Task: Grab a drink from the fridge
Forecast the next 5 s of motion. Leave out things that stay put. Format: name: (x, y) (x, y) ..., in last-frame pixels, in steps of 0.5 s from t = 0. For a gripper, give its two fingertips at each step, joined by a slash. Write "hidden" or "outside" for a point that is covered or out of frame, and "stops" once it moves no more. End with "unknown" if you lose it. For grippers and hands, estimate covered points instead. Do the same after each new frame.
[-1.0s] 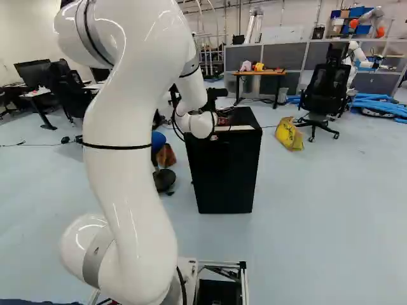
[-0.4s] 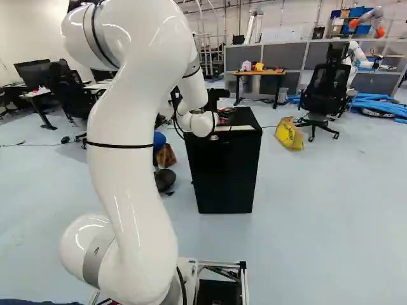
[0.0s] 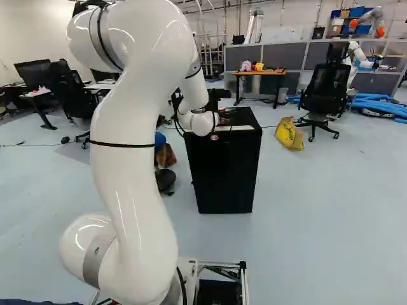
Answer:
red drink can: (225, 116) (225, 116) (225, 116) (225, 116) (225, 116) (225, 111) (224, 109) (222, 109) (217, 110) (209, 115) (201, 124)
black robot gripper: (212, 116)/(235, 116) (214, 116)/(236, 116) (215, 116)/(237, 116) (217, 116)/(233, 116) (219, 116)/(230, 116) (219, 111)/(231, 111) (219, 109)/(230, 109) (217, 109)/(229, 109) (212, 110)/(224, 110) (203, 116)/(216, 116) (194, 125)/(209, 125)

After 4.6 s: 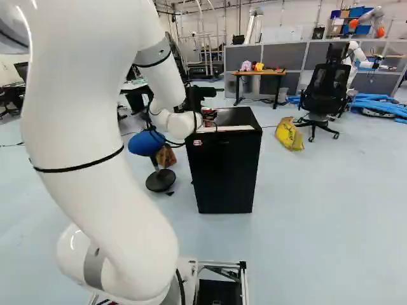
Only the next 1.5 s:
red drink can: (207, 116) (200, 126) (192, 137) (186, 145)
black robot gripper: (201, 117)/(214, 117) (193, 127)/(207, 127) (185, 137)/(200, 137) (178, 146)/(194, 146)

